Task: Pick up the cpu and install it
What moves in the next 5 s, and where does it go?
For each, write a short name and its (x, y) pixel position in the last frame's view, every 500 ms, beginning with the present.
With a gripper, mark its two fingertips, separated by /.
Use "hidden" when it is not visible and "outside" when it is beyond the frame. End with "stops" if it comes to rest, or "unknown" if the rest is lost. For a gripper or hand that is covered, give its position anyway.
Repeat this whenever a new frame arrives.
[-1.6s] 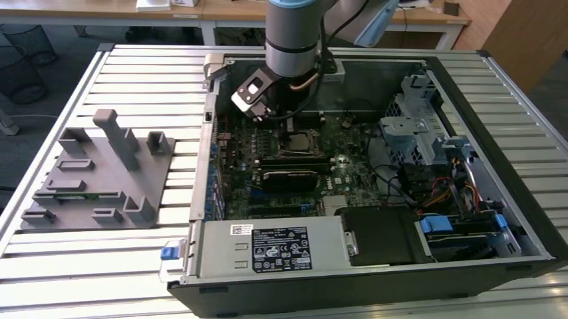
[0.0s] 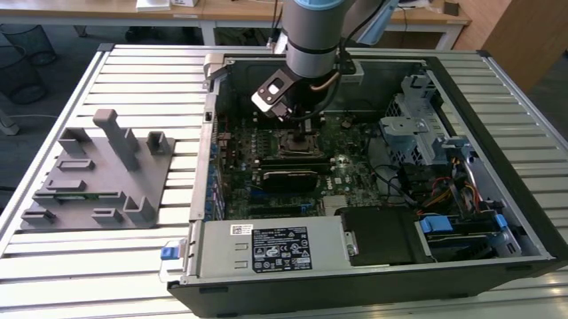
gripper: (298, 145)/(298, 145) (300, 145)/(299, 145) (300, 145)/(300, 145) (300, 145)/(300, 144) (300, 143)/(300, 142) (300, 140)/(300, 140) (301, 137)/(301, 136) (302, 131)/(302, 130) (302, 124)/(302, 124) stops

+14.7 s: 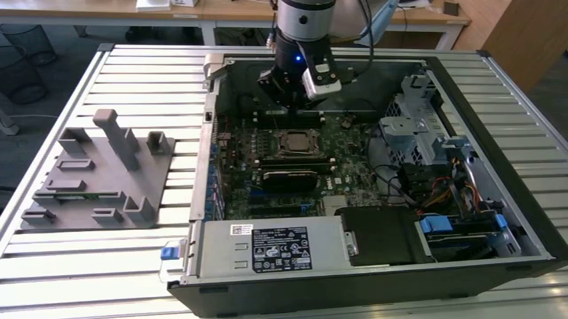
gripper: (291, 126)/(291, 126) (291, 126)/(290, 126) (291, 127)/(290, 127) (290, 127)/(290, 127) (288, 127)/(287, 127) (288, 128)/(288, 128) (290, 128)/(289, 128) (289, 128)/(289, 128) (283, 129)/(282, 129) (272, 128)/(272, 128) (265, 126)/(265, 126)

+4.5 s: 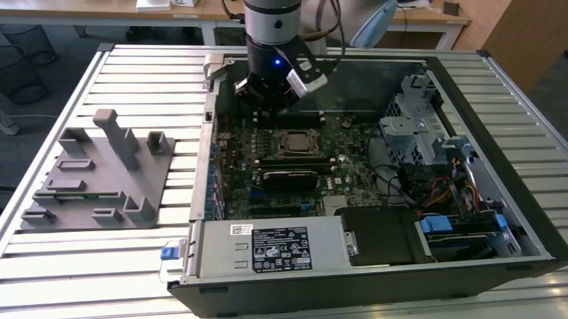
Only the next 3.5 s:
gripper: (272, 128)/(272, 128) (265, 126)/(265, 126) (264, 121)/(264, 121) (264, 120)/(263, 120) (264, 119)/(263, 119) (264, 118)/(264, 118) (270, 117)/(270, 117) (280, 117)/(279, 117)

